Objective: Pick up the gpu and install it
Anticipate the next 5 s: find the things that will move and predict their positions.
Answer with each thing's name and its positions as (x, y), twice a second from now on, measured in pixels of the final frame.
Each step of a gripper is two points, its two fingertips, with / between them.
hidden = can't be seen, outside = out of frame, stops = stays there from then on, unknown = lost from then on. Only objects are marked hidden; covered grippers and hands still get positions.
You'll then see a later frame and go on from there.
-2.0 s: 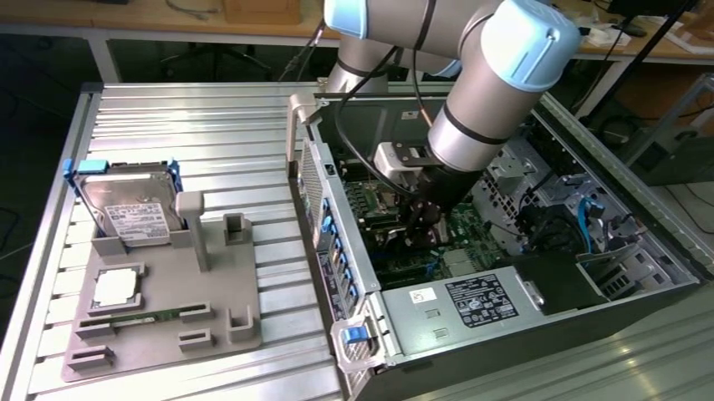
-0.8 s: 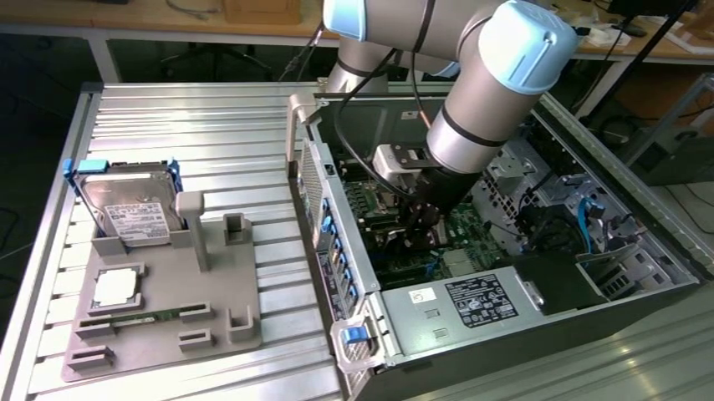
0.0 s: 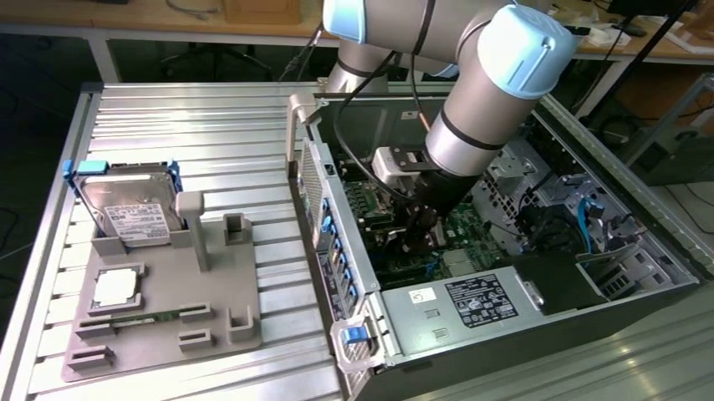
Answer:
gripper: (393, 234)/(399, 251) (392, 228)/(402, 256) (392, 223)/(405, 254) (397, 213)/(409, 245) (399, 208)/(412, 240) (400, 214)/(408, 234) (402, 220)/(406, 229) stops

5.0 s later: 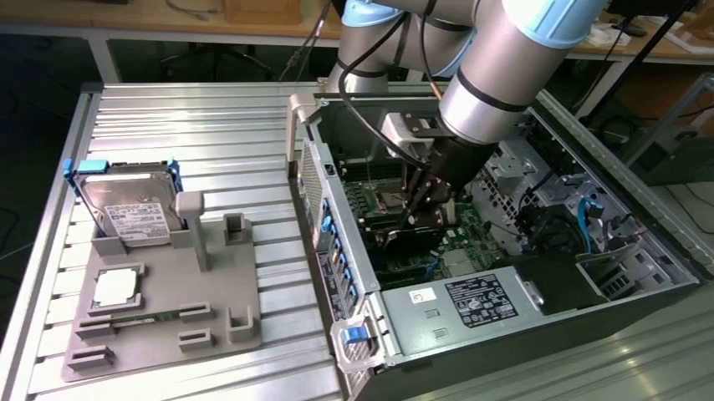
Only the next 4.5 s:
gripper: (404, 224)/(404, 225) (406, 226)/(406, 226) (406, 227)/(406, 227) (405, 230)/(405, 230) (406, 227)/(406, 227) (407, 222)/(407, 223) (403, 221)/(403, 221) (395, 221)/(395, 222) (387, 222)/(387, 223) (381, 223)/(382, 223)

